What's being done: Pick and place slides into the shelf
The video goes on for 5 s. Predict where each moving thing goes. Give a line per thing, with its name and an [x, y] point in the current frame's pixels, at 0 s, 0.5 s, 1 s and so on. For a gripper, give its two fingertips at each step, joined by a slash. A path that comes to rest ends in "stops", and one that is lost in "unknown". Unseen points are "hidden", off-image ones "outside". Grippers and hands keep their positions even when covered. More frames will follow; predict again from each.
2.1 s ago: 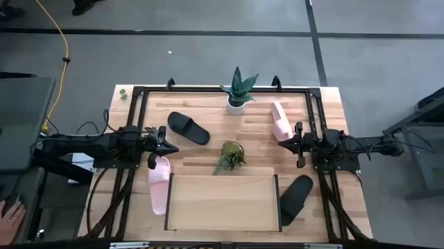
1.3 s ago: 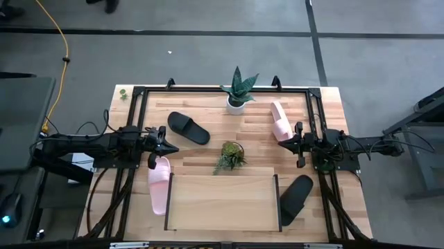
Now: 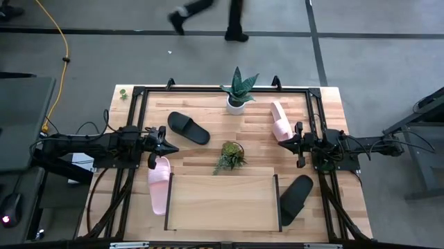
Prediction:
robot's left gripper: [179, 151]/[179, 151] [179, 151]/[179, 151] [179, 151]/[179, 151] [179, 151]/[179, 151] [179, 151]/[179, 151] [179, 151]/[179, 151] [179, 151]/[179, 151] [179, 151]/[179, 151] [179, 151]/[179, 151] [178, 147]/[178, 147] [177, 136]/[177, 136]
robot's right gripper: [278, 144]/[278, 143] [278, 143]/[278, 143] [278, 143]/[278, 143] [278, 143]/[278, 143] [278, 143]/[278, 143] [278, 143]/[278, 143] [278, 143]/[278, 143] [278, 143]/[278, 143] [278, 143]/[278, 143] [287, 128]/[287, 128] [293, 115]/[293, 115]

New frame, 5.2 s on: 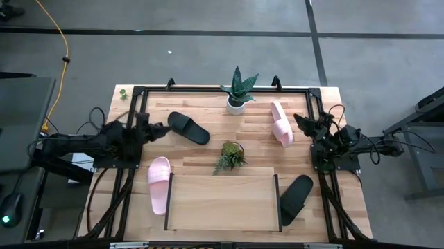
robot's left gripper: [173, 127]/[173, 127] [166, 109]/[166, 109] [182, 108]/[182, 108] [176, 108]/[177, 108] [175, 113]/[177, 114] [171, 118]/[176, 118] [173, 119]/[178, 120] [176, 121]/[181, 121] [177, 120]/[182, 121] stops

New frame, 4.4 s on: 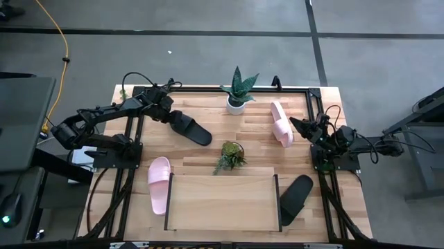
black slide sandal: [191, 129] [193, 130] [194, 132] [196, 133] [198, 133] [199, 134] [200, 135] [201, 134] [201, 127] [201, 119] [198, 120]
robot's left gripper: [178, 121]/[183, 122] [179, 122]/[183, 122] [181, 123]/[183, 124] [184, 126]/[185, 126] [186, 126]/[189, 126] [186, 130]/[188, 130] [188, 130]/[190, 130] [189, 130]/[189, 130] [192, 122]/[192, 122] [189, 115]/[189, 115] [183, 115]/[183, 115]

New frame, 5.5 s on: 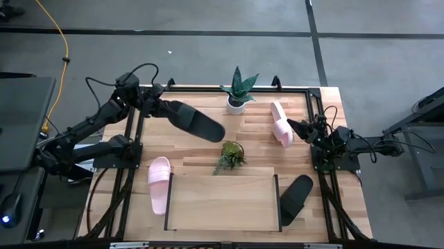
black slide sandal: [195, 122] [194, 137] [194, 149] [194, 160] [195, 170] [191, 179] [189, 189] [186, 196] stops
robot's left gripper: [178, 116]/[178, 116] [178, 127]/[178, 127] [178, 141]/[178, 141] [186, 150]/[186, 150] [186, 154]/[186, 154] [185, 163]/[185, 163] [184, 174]/[184, 174] [183, 179]/[183, 179] stops

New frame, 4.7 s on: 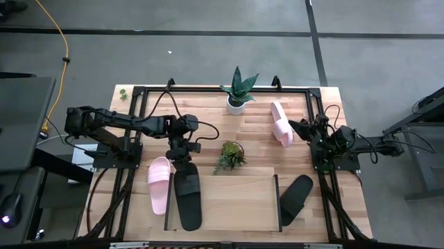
robot's left gripper: [185, 180]/[185, 180] [185, 180]/[185, 180] [185, 177]/[184, 177] [188, 172]/[187, 171] [189, 174]/[188, 174] [190, 174]/[189, 174] [191, 173]/[190, 173] [194, 162]/[193, 162] [199, 149]/[198, 149] [203, 126]/[201, 129] [194, 117]/[196, 122]

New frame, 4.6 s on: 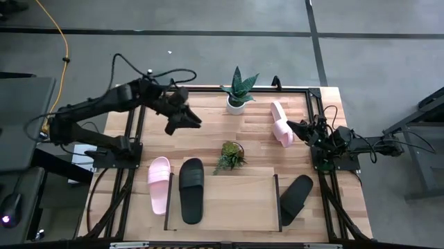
robot's left gripper: [201, 122]/[200, 126] [193, 119]/[194, 125] [195, 142]/[197, 148] [197, 154]/[199, 160] [191, 175]/[192, 179] [193, 183]/[194, 187] [196, 184]/[197, 188] [197, 182]/[199, 186] [196, 186]/[198, 190] [195, 188]/[196, 192] [194, 188]/[196, 194]
robot's right gripper: [286, 122]/[286, 122] [286, 124]/[286, 124] [286, 128]/[286, 128] [285, 130]/[285, 130] [286, 129]/[286, 129] [285, 130]/[285, 130] [285, 134]/[285, 134] [285, 136]/[285, 136] stops

